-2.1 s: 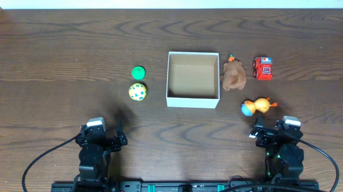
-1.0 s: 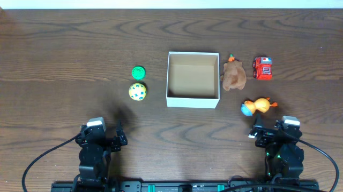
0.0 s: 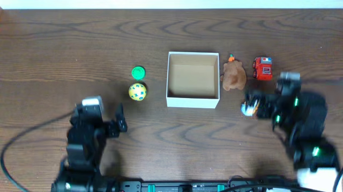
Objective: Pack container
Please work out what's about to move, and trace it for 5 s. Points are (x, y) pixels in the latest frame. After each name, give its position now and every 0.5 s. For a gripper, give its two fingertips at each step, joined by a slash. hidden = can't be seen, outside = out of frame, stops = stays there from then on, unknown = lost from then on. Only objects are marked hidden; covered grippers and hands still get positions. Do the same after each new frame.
brown plush capybara: (234, 74) (234, 74) (234, 74) (218, 59) (200, 52) (181, 70) stops
red toy fire truck: (263, 68) (263, 68) (263, 68) hidden hidden (263, 68) (263, 68) hidden (263, 68) (253, 65) (228, 56)
robot's left gripper: (90, 105)/(120, 103) (90, 86)/(118, 84) (88, 91)/(115, 89) stops
robot's right gripper: (247, 87)/(275, 91) (231, 60)/(257, 64) (225, 73)/(248, 76) (234, 76)/(240, 77) (196, 53)/(203, 52) (172, 69)/(185, 70) (178, 60)/(200, 62) (246, 43)/(271, 54) (262, 58)/(283, 66) (254, 71)/(271, 77) (250, 60)/(265, 65)

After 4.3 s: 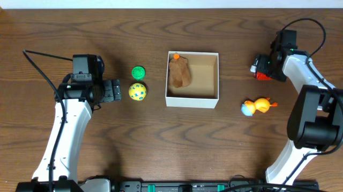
red toy fire truck: (263, 68) (238, 59) (213, 50) (198, 66) (198, 75) stops
orange toy duck with blue cap: (258, 106) (258, 106) (258, 106) (258, 106) (258, 106) (258, 106) (258, 106) (258, 104) (250, 90) (218, 74) (206, 86)
robot's right gripper: (255, 67)/(275, 74) (255, 69)/(268, 74) (219, 45)/(237, 45) (191, 71)/(207, 72) (191, 67)/(212, 68) (261, 62)/(286, 72) (253, 96)/(271, 105) (260, 100)/(263, 102) (257, 75)/(257, 75) (212, 67)/(212, 67) (198, 78)/(205, 80)

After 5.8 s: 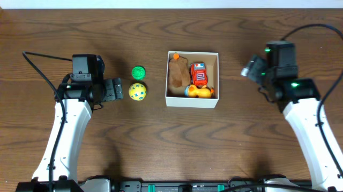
yellow ball with blue markings: (138, 92) (138, 92) (138, 92) (138, 92) (140, 77) hidden (176, 91) stops
robot's left gripper: (92, 91)/(119, 88) (108, 83)/(133, 81) (123, 89)/(145, 90) (127, 91)/(148, 94) (133, 88)/(144, 90) (165, 71)/(175, 76) (168, 78)/(189, 89) (146, 71)/(170, 80) (121, 61)/(145, 64) (127, 68)/(149, 71) (133, 70)/(145, 73)
robot's right gripper: (252, 63)/(271, 74) (273, 71)/(295, 89) stops

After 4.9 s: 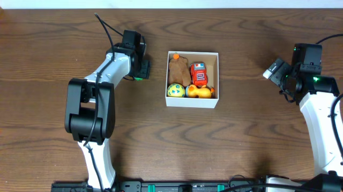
round green toy: (138, 73) hidden hidden hidden hidden (196, 86) stops
robot's left gripper: (132, 70)/(146, 72) (133, 70)/(143, 71) (161, 53)/(173, 58) (189, 74)/(206, 87) (174, 54)/(199, 70) (126, 60)/(160, 76) (76, 83)/(118, 90) (88, 95)/(120, 95) (92, 109)/(120, 107) (90, 114)/(117, 110) (89, 114)/(116, 109)

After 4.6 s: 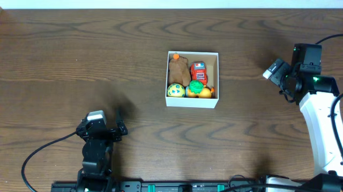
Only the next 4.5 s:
robot's right gripper: (273, 70)/(295, 88) (273, 70)/(295, 88) (273, 70)/(295, 88) (280, 70)/(306, 86) (268, 104)/(300, 110) (259, 119)/(288, 123) stops

